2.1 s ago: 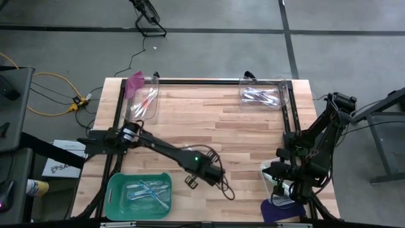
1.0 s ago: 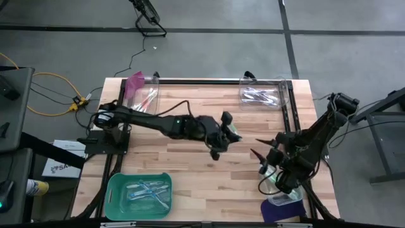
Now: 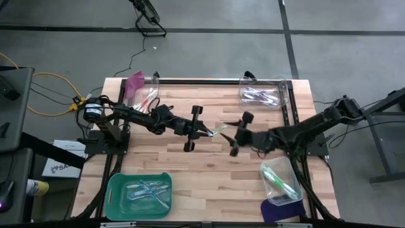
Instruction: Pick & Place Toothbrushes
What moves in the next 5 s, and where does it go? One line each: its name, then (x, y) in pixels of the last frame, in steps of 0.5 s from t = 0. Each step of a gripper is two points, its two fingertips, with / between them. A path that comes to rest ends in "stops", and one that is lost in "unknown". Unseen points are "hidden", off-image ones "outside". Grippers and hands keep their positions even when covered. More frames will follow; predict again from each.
green and white toothbrush: (218, 130) (216, 133) (215, 134) (232, 128) (254, 155) (269, 172) (275, 178) stops
robot's left gripper: (213, 135)/(213, 135) (212, 137)/(211, 137) (213, 136)/(212, 140) (212, 125)/(211, 135) (210, 124)/(209, 133) (210, 125)/(209, 134) (210, 125)/(209, 134) (210, 126)/(208, 135) (210, 126)/(208, 135) (207, 124)/(206, 133) (198, 100)/(199, 109)
robot's right gripper: (220, 134)/(224, 124) (216, 135)/(217, 128) (217, 135)/(217, 134) (233, 135)/(234, 134) (259, 161)/(259, 161) (277, 183)/(277, 182) (284, 183)/(284, 183) (281, 183)/(284, 180) (280, 184)/(284, 179) (278, 169)/(280, 166) (273, 141)/(274, 137)

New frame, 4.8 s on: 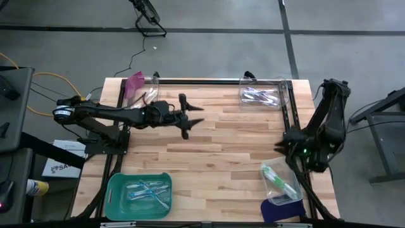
robot's left gripper: (205, 110)/(205, 119) (187, 90)/(188, 99) (180, 84)/(181, 93) (174, 85)/(175, 93) (166, 102)/(167, 111) (161, 111)/(161, 120) (159, 116)/(159, 125) (158, 120)/(158, 128) stops
robot's right gripper: (274, 150)/(275, 146) (275, 135)/(275, 131) (279, 129)/(279, 125) (278, 114)/(279, 110) (266, 133)/(267, 129) (228, 148)/(229, 144) (239, 132)/(240, 128) (239, 125)/(240, 122) (245, 124)/(246, 121) (246, 126)/(246, 124) (249, 126)/(249, 126)

